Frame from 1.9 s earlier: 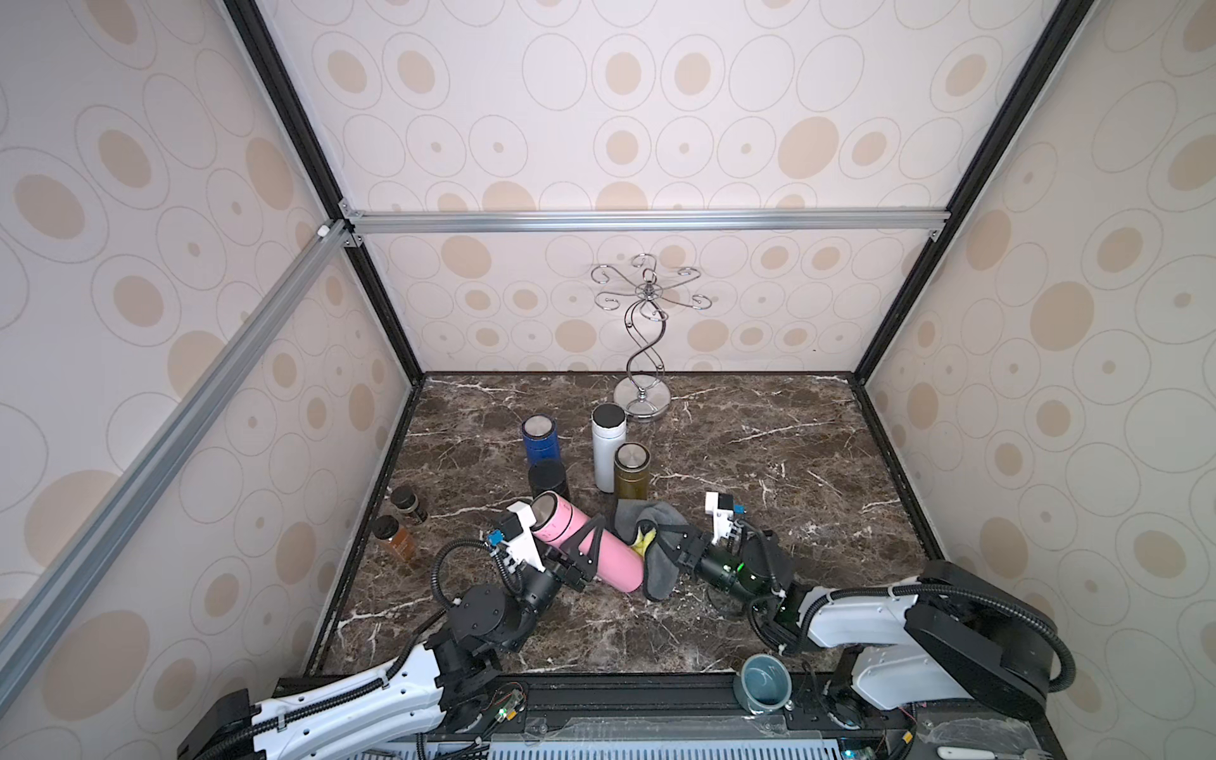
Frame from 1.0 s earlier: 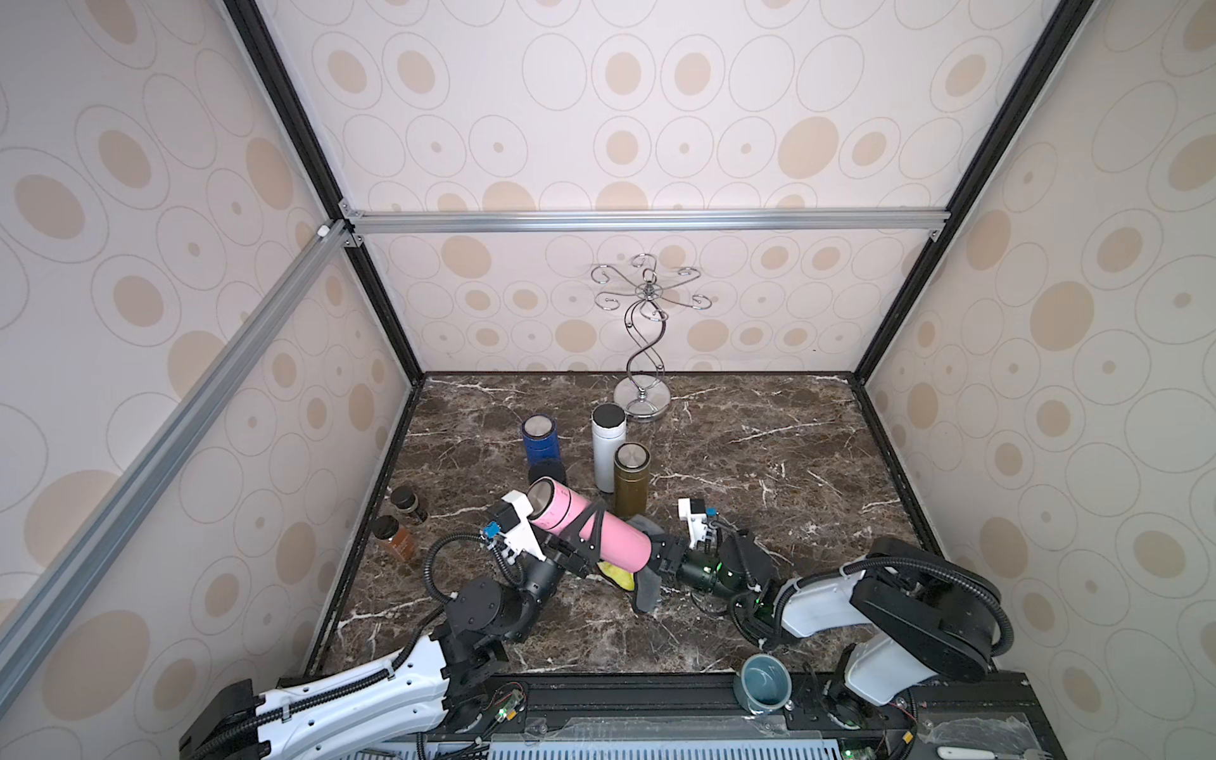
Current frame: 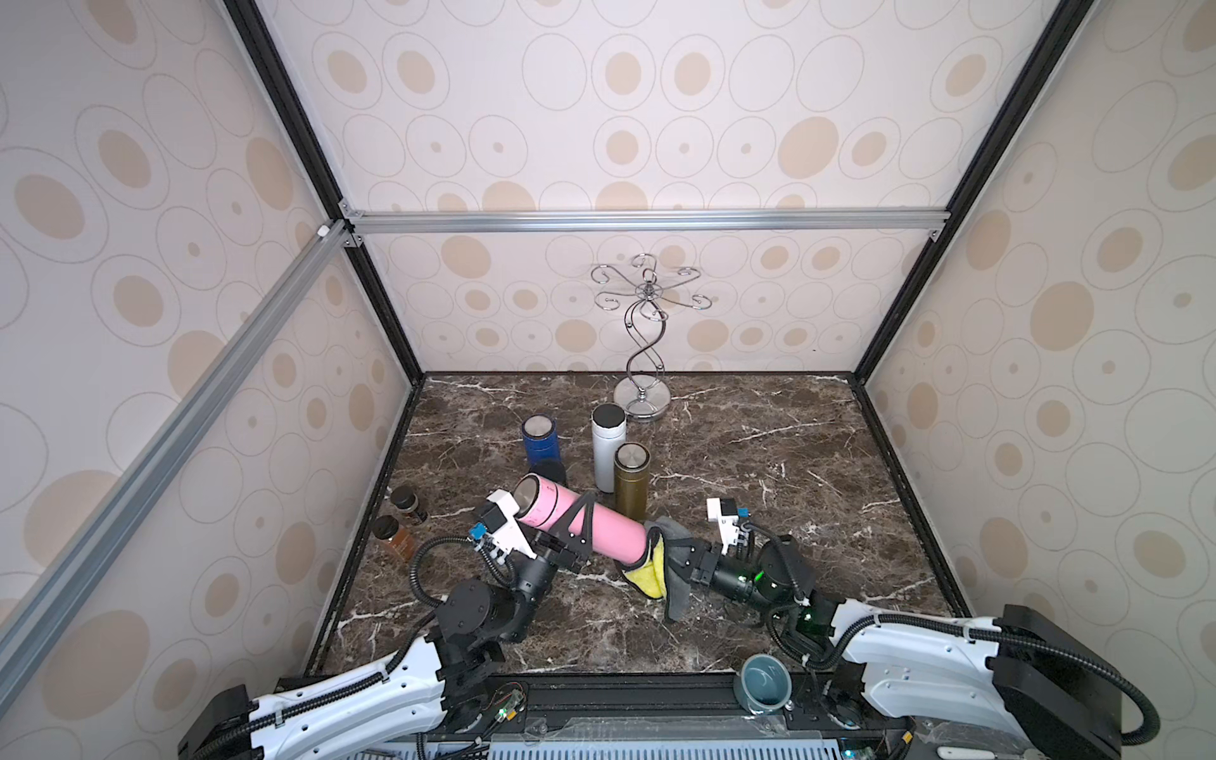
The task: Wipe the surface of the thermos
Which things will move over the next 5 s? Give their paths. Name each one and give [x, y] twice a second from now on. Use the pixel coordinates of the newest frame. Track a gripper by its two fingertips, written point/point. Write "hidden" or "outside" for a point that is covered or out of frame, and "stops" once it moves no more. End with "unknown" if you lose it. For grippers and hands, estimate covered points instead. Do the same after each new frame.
pink thermos: [581, 521] [589, 522] [591, 525] [603, 526] [647, 507] [710, 470] [754, 442] [759, 420] [743, 418] [736, 413] [735, 412]
gray and yellow cloth: [659, 568] [649, 570] [659, 563] [693, 556] [724, 572] [736, 573] [746, 576] stops
left gripper: [589, 496]/[576, 532] [600, 500]/[583, 534] [602, 502]/[584, 535] [618, 506]/[593, 532] [667, 488]/[633, 507] [734, 456]/[695, 465] [775, 440]/[739, 431] [780, 417]/[744, 409] [764, 416]/[728, 409] [755, 408]/[721, 404] [754, 407]/[720, 403]
right gripper: [665, 545]/[663, 557] [654, 550]/[652, 561] [661, 544]/[659, 556] [691, 537]/[689, 548] [718, 549]/[716, 559] [728, 550]/[726, 560] [738, 553]/[736, 563] stops

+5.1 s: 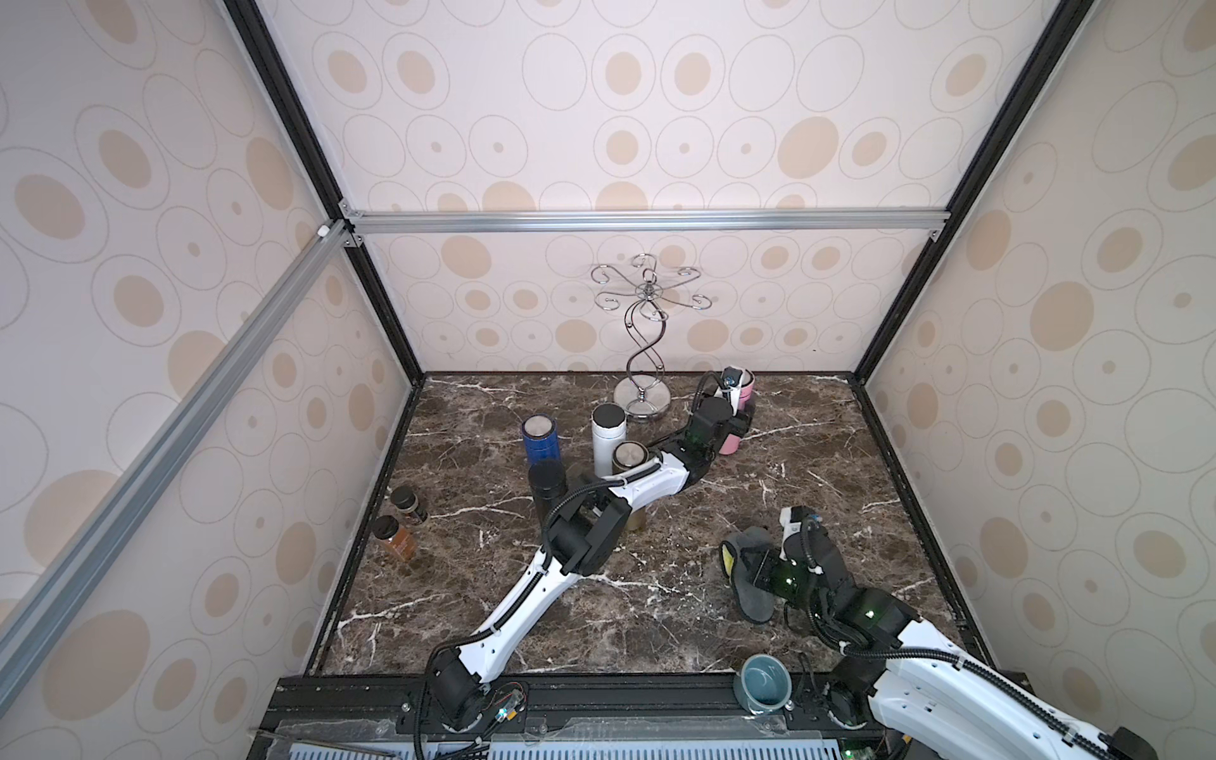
gray and yellow cloth: [749, 574] [751, 574] [751, 572] [749, 568] [743, 559] [740, 553] [738, 548] stops
left gripper: [754, 407]/[720, 403] [756, 408]/[718, 403] [764, 403]/[709, 395] [764, 401]/[707, 393] [771, 400]/[714, 387] [776, 399]/[719, 382] [779, 395]/[722, 375] [778, 372]/[720, 353] [774, 337]/[715, 319] [705, 366]/[636, 355] [657, 422]/[580, 415]
right gripper: [741, 549]/[739, 559] [743, 549]/[741, 559] [743, 549]/[741, 559] [741, 543]/[739, 553] [733, 535]/[731, 545] [729, 530]/[727, 540] [728, 525]/[726, 534] stops

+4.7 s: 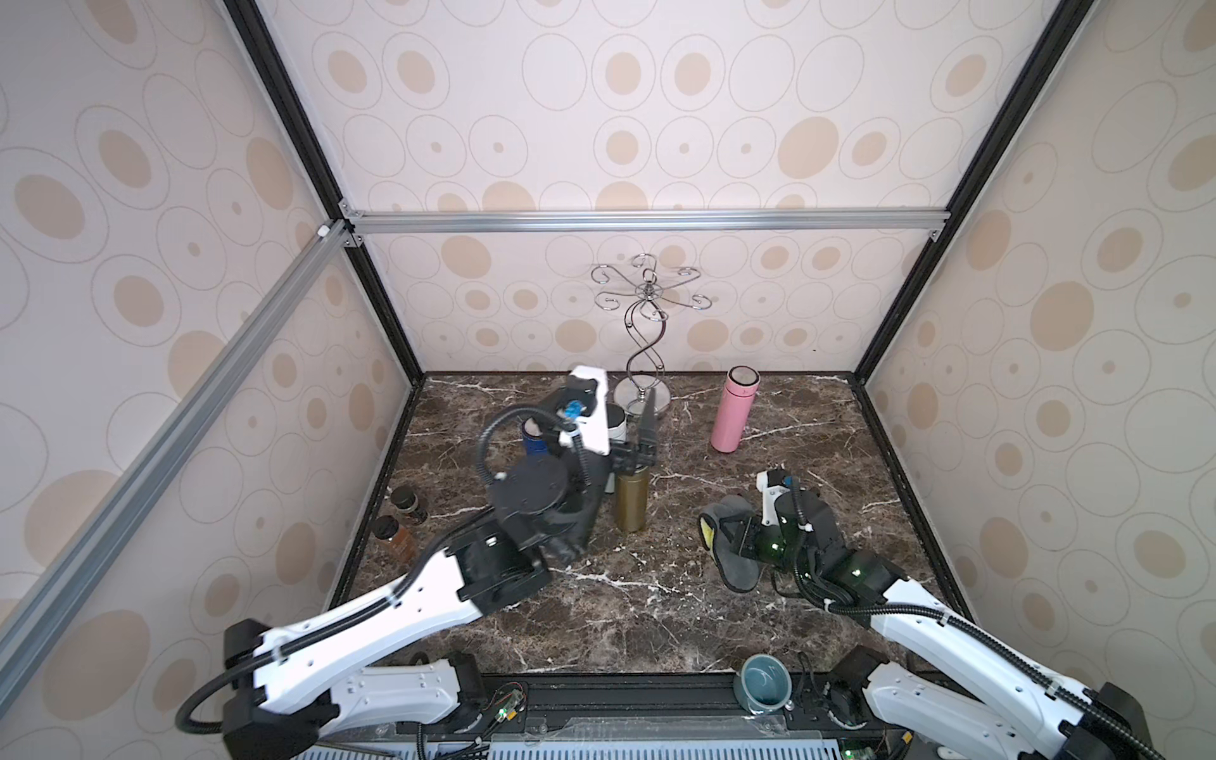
left gripper: [652, 388]/[578, 382] [660, 445]/[582, 438] [665, 477]/[585, 471] [656, 488]/[585, 481] [658, 490]/[592, 484] [659, 492]/[597, 486] [659, 488]/[599, 483] [659, 480]/[602, 478] [655, 482]/[607, 480] [649, 492]/[608, 488] [656, 510]/[618, 502]

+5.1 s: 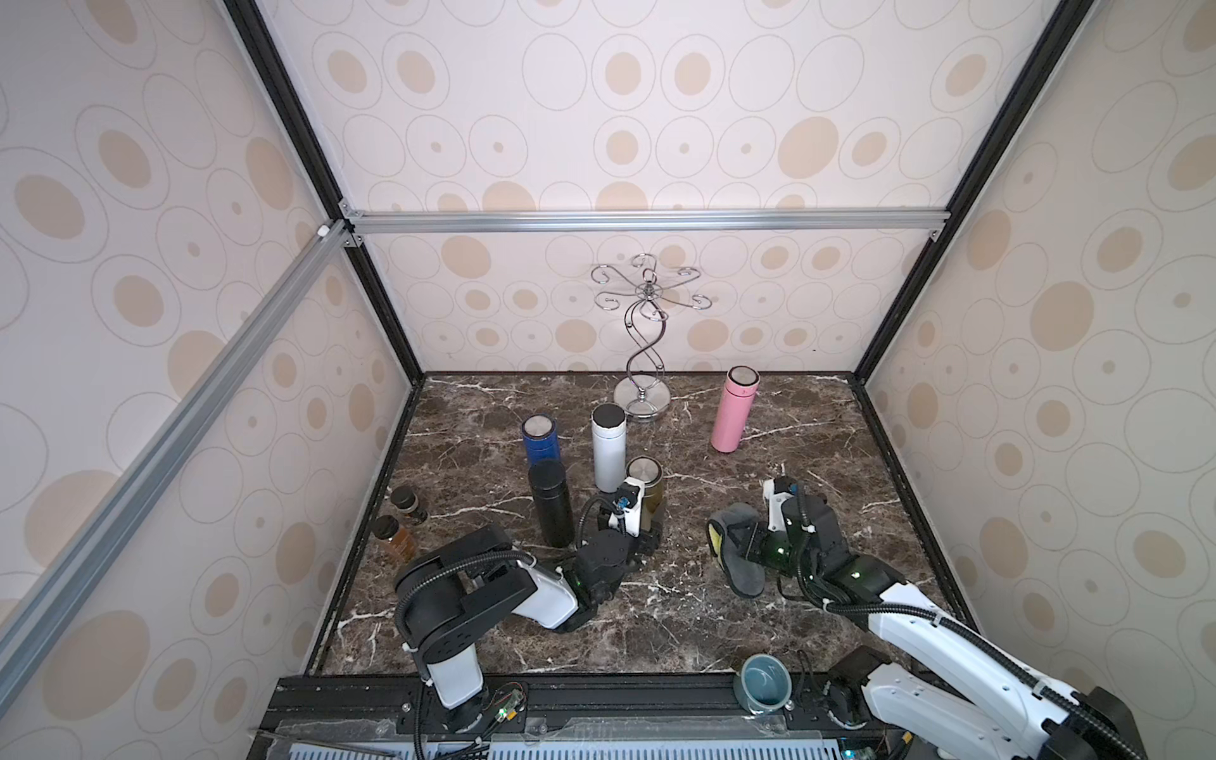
gold thermos: [640, 505] [648, 513] [648, 523] stops
gray and yellow cloth: [737, 549] [734, 534] [725, 524] [705, 522] [696, 541] [699, 541] [693, 553] [691, 564] [707, 558] [696, 514] [674, 500]
left gripper: [657, 513]/[619, 503] [663, 525]/[627, 512] [663, 537]/[629, 523] stops
right gripper: [728, 526]/[726, 536] [725, 513]/[723, 522] [713, 503]/[712, 513] [692, 502]/[690, 511] [683, 520]/[681, 530] [686, 520]/[684, 530] [682, 533]/[680, 543] [681, 545]/[679, 555] [696, 537]/[694, 547] [686, 495]/[684, 505] [663, 484]/[662, 494]

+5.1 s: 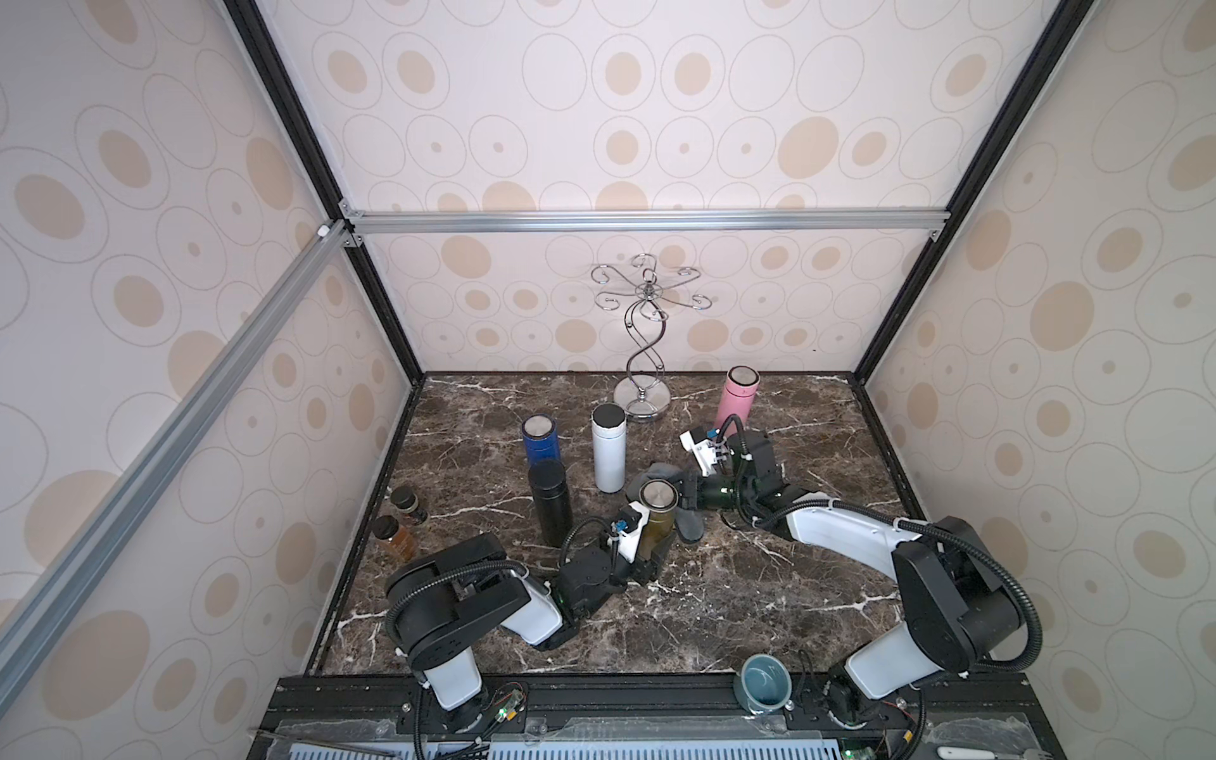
gray and yellow cloth: [669, 500] [666, 502] [671, 503] [671, 503] [692, 495] [700, 508] [695, 512] [704, 515] [711, 518] [691, 532] [673, 545]
right gripper: [657, 484]/[657, 494] [654, 489]/[654, 498] [657, 490]/[657, 499] [657, 488]/[657, 498] [681, 478]/[679, 487] [688, 490]/[686, 499] [682, 495]/[680, 504] [691, 496]/[689, 506] [698, 499]/[696, 508] [679, 513]/[677, 523] [661, 526]/[659, 536]

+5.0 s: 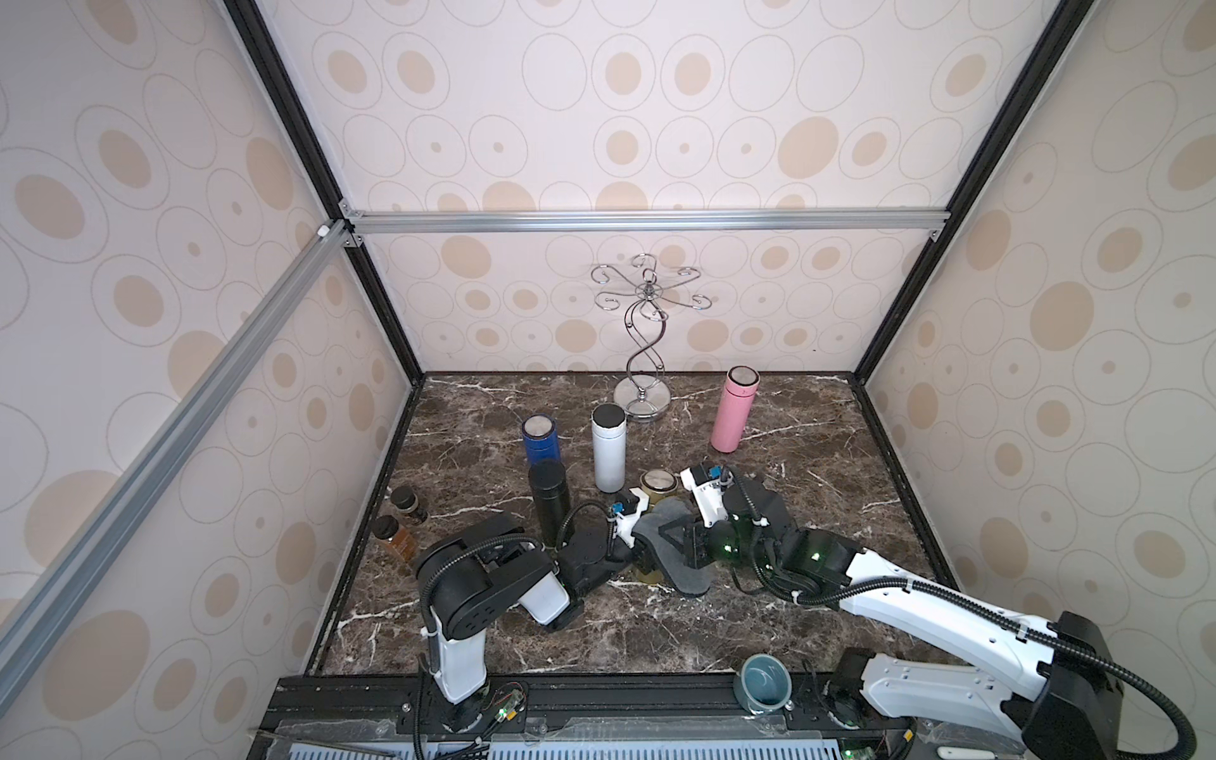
gray and yellow cloth: [673, 545] [707, 532] [690, 589] [676, 587] [662, 586] [658, 583] [683, 583] [711, 545] [689, 518] [675, 512] [665, 509]
left gripper: [678, 534]/[636, 526] [678, 534]/[636, 526] [676, 530]/[635, 522] [670, 528]/[629, 520] [664, 527]/[624, 517] [663, 525]/[623, 516] [671, 531]/[629, 523] [678, 549]/[638, 535] [683, 564]/[644, 541] stops
right gripper: [661, 526]/[659, 536] [693, 517]/[692, 526] [675, 568]/[673, 578] [661, 566]/[659, 575] [647, 563]/[645, 572] [643, 561]/[641, 571] [668, 564]/[666, 573] [700, 524]/[698, 534] [676, 499]/[674, 509] [665, 497]/[663, 507] [657, 494]/[656, 503]

